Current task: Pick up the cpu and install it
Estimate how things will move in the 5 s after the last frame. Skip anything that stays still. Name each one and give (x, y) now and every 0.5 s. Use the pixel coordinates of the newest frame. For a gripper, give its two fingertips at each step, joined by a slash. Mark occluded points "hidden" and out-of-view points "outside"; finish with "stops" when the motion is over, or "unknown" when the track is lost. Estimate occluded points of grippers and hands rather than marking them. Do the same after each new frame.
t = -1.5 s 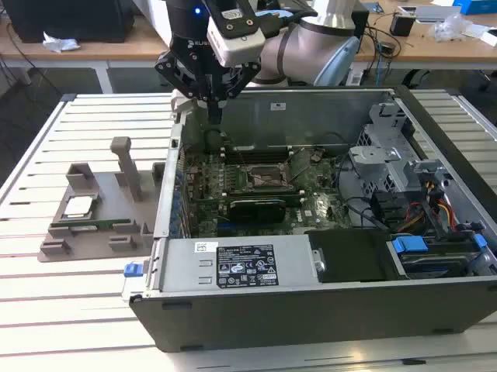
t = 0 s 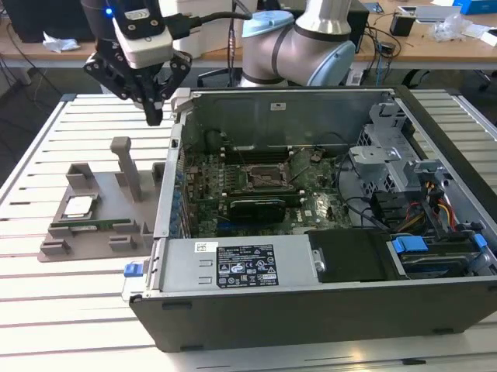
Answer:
gripper: (163, 123)/(162, 123) (137, 124)/(137, 124) (120, 124)/(120, 124) (109, 124)/(109, 124) (98, 124)/(97, 124) (83, 125)/(83, 125) (69, 125)/(68, 125) (59, 125)/(58, 125) (46, 125)/(45, 125) (31, 125)/(31, 125) (19, 126)/(19, 126)

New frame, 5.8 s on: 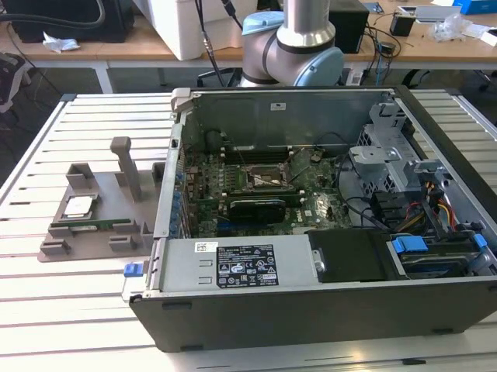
gripper: (11, 126)/(11, 126) (11, 126)/(11, 126) (11, 126)/(11, 126) (11, 126)/(11, 126) (13, 126)/(8, 126) (22, 126)/outside (29, 124)/outside (29, 124)/outside (28, 126)/outside (33, 133)/outside (35, 137)/outside

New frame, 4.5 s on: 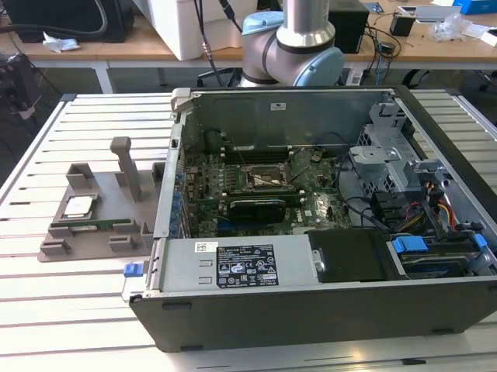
gripper: (33, 133)/outside (35, 137)/outside (36, 139)/outside (37, 141)/outside (38, 142)/outside (39, 144)/outside (40, 146)/(0, 147) (41, 148)/(1, 149) (42, 150)/(2, 151) (43, 152)/(4, 153) (47, 158)/(8, 158)

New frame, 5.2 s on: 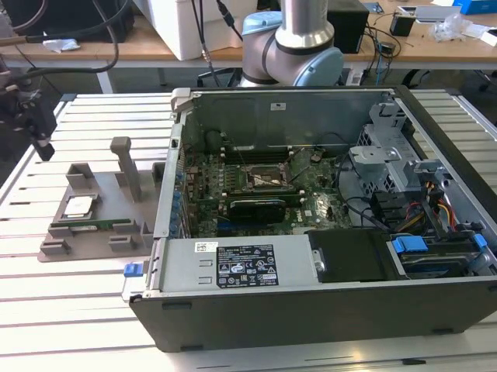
gripper: (48, 158)/(10, 158) (51, 154)/(13, 155) (54, 150)/(17, 151) (56, 153)/(19, 153) (58, 155)/(21, 156) (59, 157)/(23, 158) (60, 161)/(25, 161) (62, 163)/(26, 164) (63, 166)/(28, 167) (65, 170)/(31, 170) (68, 174)/(33, 174)

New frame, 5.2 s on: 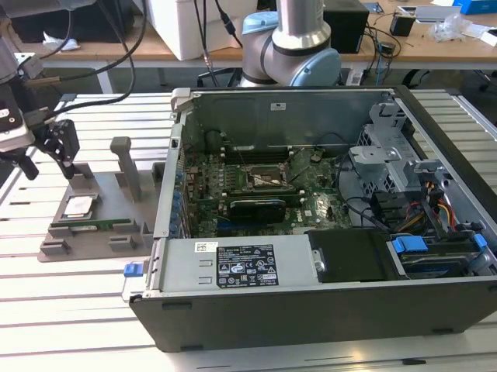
gripper: (69, 175)/(35, 176) (73, 179)/(39, 180) (76, 182)/(43, 183) (80, 185)/(46, 188) (84, 189)/(51, 192) (85, 191)/(53, 194) (88, 196)/(56, 199) (89, 200)/(58, 203) (93, 206)/(62, 209) stops

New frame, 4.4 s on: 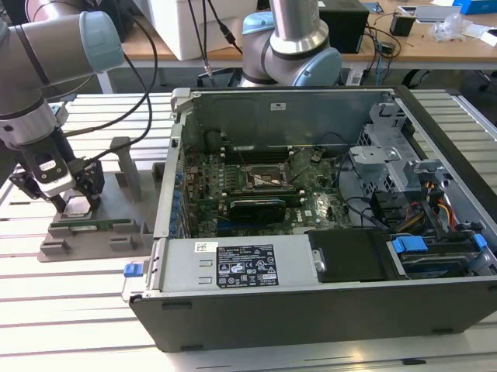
square silver CPU chip: (78, 206) (78, 206) (78, 205) (77, 205) (77, 205) (75, 202) (72, 198) (70, 194) (68, 191) (66, 188) (63, 185)
gripper: (94, 207)/(63, 209) (94, 206)/(63, 209) (92, 207)/(66, 210) (92, 207)/(67, 210) (91, 206)/(66, 208) (89, 202)/(64, 204) (87, 200)/(62, 202) (85, 195)/(59, 197) (83, 191)/(57, 193) (82, 188)/(55, 190) (80, 184)/(53, 187)

